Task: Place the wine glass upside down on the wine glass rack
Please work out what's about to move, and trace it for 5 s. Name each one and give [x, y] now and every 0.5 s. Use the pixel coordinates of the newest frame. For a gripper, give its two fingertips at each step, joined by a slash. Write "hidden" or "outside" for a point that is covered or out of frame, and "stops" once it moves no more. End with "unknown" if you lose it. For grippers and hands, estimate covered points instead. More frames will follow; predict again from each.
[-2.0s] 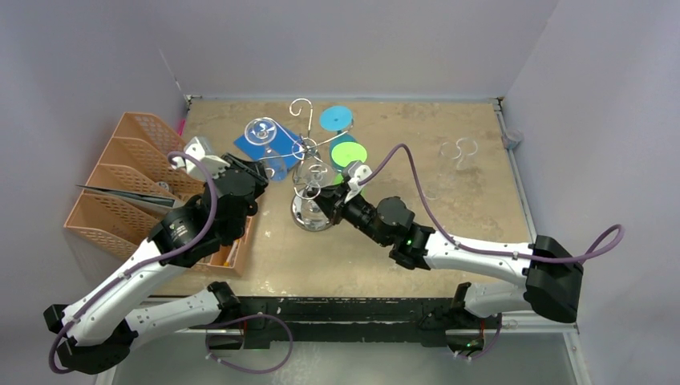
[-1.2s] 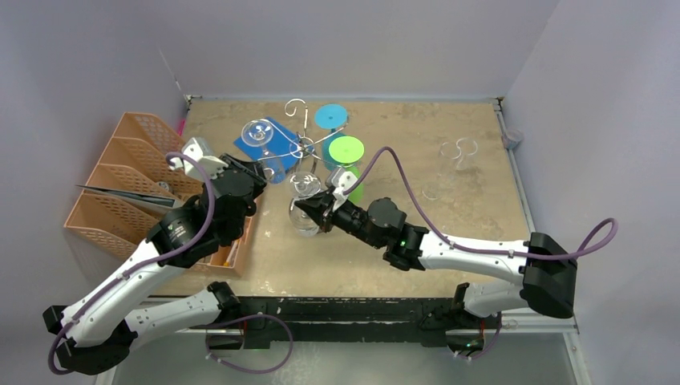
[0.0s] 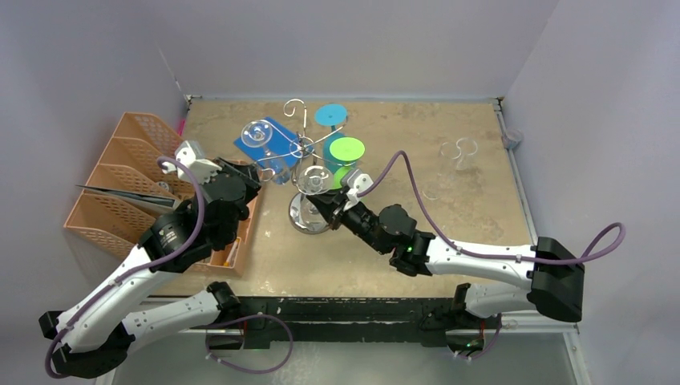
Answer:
clear champagne flute: [442, 168] [442, 168] [442, 168] [442, 168] hidden [442, 168] [442, 168] [442, 168] [440, 164] [437, 143] [443, 111]
robot's left gripper: [250, 168]/[253, 165] [248, 169]/[260, 161] [241, 176]/[261, 167] [227, 178]/[253, 176] [226, 171]/[254, 174] [228, 165]/[258, 170] [236, 161]/[267, 169] [236, 161]/[267, 169] [238, 161]/[270, 170] [264, 151]/[290, 153] [317, 117]/[337, 113]
robot's right gripper: [309, 192]/[309, 192] [309, 193]/[313, 190] [304, 204]/[320, 187] [334, 220]/[353, 194] [387, 177]/[415, 169] [430, 137]/[455, 139] [436, 147]/[447, 148] [434, 154]/[439, 154] [434, 153]/[434, 153] [437, 133]/[437, 133] [453, 117]/[453, 117]

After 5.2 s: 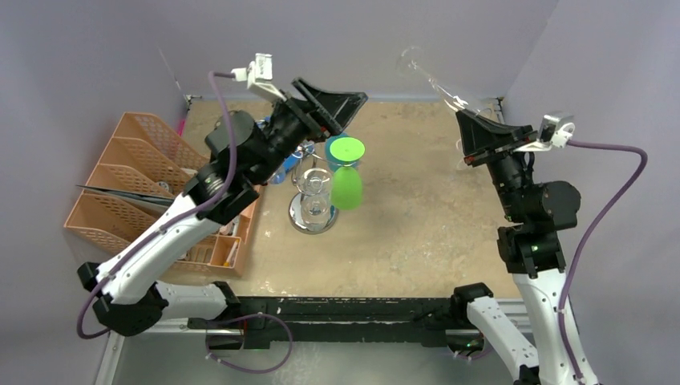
clear champagne flute: [446, 96] [438, 87] [428, 85] [424, 80] [422, 76] [391, 85] [340, 102] [291, 153] [264, 187] [275, 196] [280, 198]
robot's left gripper: [344, 101]/[363, 95] [401, 76]/[414, 71] [412, 68]/[418, 65] [415, 62]/[417, 60] [415, 54]/[416, 54] [410, 60]/[411, 60] [346, 71]/[347, 72] [292, 142]/[293, 144] [265, 181]/[267, 182] [282, 189]/[284, 190] [288, 194]/[290, 195]
robot's right gripper: [461, 108]/[462, 108] [459, 108]/[460, 108] [452, 110]/[452, 110] [451, 110]/[451, 110] [449, 110]/[450, 108] [440, 129]/[451, 119] [438, 143]/[454, 131] [429, 142]/[444, 134] [421, 146]/[436, 141] [419, 149]/[434, 144] [417, 151]/[432, 146]

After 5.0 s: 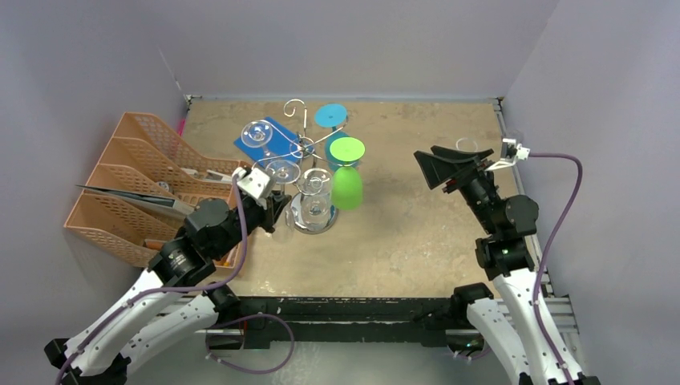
clear champagne flute: [280, 198] [279, 190] [271, 185] [266, 184] [269, 187] stops
robot's left gripper: [288, 194]/[290, 195] [283, 180]/[285, 181] [273, 174]/[275, 174] [266, 175]/[268, 176] [272, 179]/[274, 180] [280, 183]/[282, 184] [268, 188]/[282, 193] [247, 194]/[264, 200] [197, 173]/[217, 177] [222, 163]/[240, 179] [246, 161]/[268, 179]
robot's right gripper: [417, 151]/[432, 146] [418, 152]/[432, 147] [419, 152]/[433, 147] [419, 153]/[433, 148] [419, 152]/[433, 148] [419, 151]/[433, 147] [417, 152]/[432, 149] [415, 158]/[433, 157] [436, 153]/[458, 162] [449, 157]/[470, 163] [445, 151]/[467, 154]

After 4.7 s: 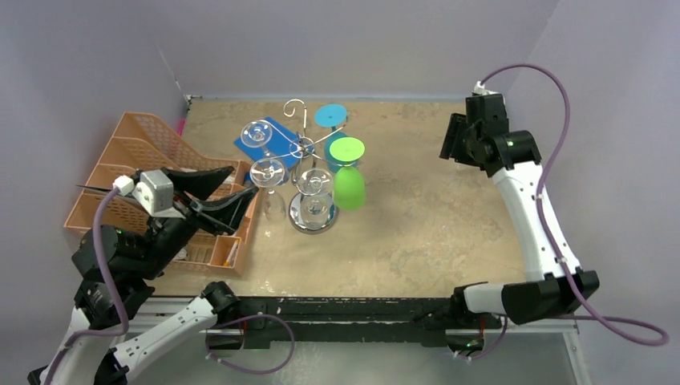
clear wine glass: [461, 160] [461, 160] [461, 160] [459, 158] [448, 147] [436, 126] [428, 96] [423, 80] [417, 78] [413, 78] [411, 81]
robot's left gripper: [237, 167]/[257, 184] [250, 160]/[271, 177] [252, 157]/[274, 173] [253, 156]/[276, 171] [268, 141]/[292, 157] [336, 118]/[354, 115] [374, 105]/[387, 92] [393, 79]/[400, 66] [401, 72]/[406, 64] [407, 69]/[408, 66] [406, 69]/[407, 68]
robot's right gripper: [447, 152]/[470, 157] [449, 149]/[468, 150] [446, 153]/[459, 153] [448, 154]/[449, 154] [441, 150]/[442, 150] [438, 130]/[438, 130] [440, 110]/[440, 110] [441, 102]/[442, 102] [439, 101]/[439, 100] [434, 105]/[434, 104] [432, 103]/[432, 103]

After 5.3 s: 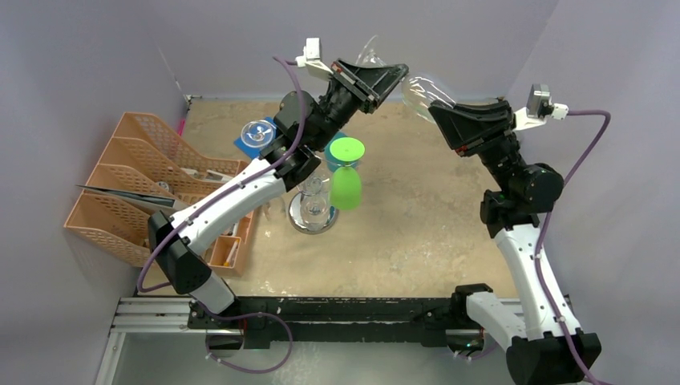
clear wine glass: [410, 82] [380, 82] [350, 66] [312, 52] [264, 51] [261, 64] [261, 71] [260, 79] [261, 81] [264, 77] [270, 75]
robot's left gripper: [406, 69]/[406, 68] [381, 69]/[382, 69] [367, 62]/[369, 64] [322, 45]/[324, 46] [263, 48]/[264, 49] [270, 59]/[271, 60] [269, 68]/[270, 69] [268, 74]/[269, 76] [268, 75]/[269, 77] [253, 63]/[268, 80] [231, 69]/[255, 82]
robot's right gripper: [432, 105]/[433, 102] [431, 124]/[440, 116] [425, 120]/[434, 115] [414, 123]/[422, 117] [405, 126]/[413, 123] [346, 108]/[358, 107] [275, 84]/[288, 86] [262, 71]/[274, 76] [262, 65]/[263, 66] [267, 66]/[267, 66] [272, 63]/[272, 63]

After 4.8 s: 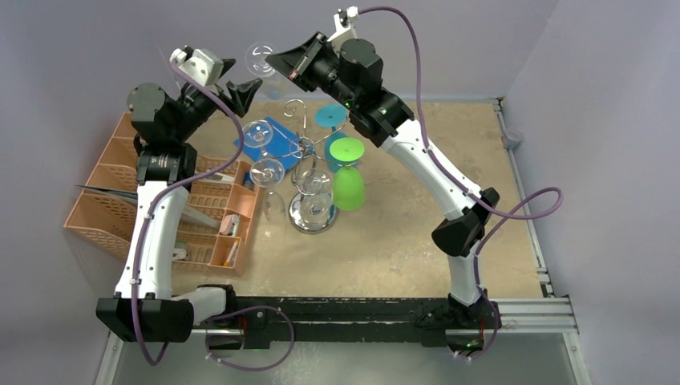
clear wine glass: [269, 73] [271, 78] [275, 103] [279, 115] [282, 119] [288, 123] [294, 122] [297, 118] [292, 110] stops
robot's left gripper: [238, 62]/[260, 79] [216, 78]/[243, 88] [207, 116]/[234, 118] [209, 139]/[236, 142] [210, 141]/[236, 145] [211, 139]/[237, 143] [214, 139]/[240, 143] [215, 139]/[241, 143] stops
robot's right gripper: [269, 58]/[269, 58] [270, 64]/[270, 64] [272, 90]/[272, 90] [278, 105]/[278, 105] [280, 105]/[280, 105] [287, 110]/[288, 111] [294, 109]/[294, 109] [298, 105]/[298, 105] [295, 92]/[295, 92] [290, 100]/[290, 100] [291, 102]/[291, 102]

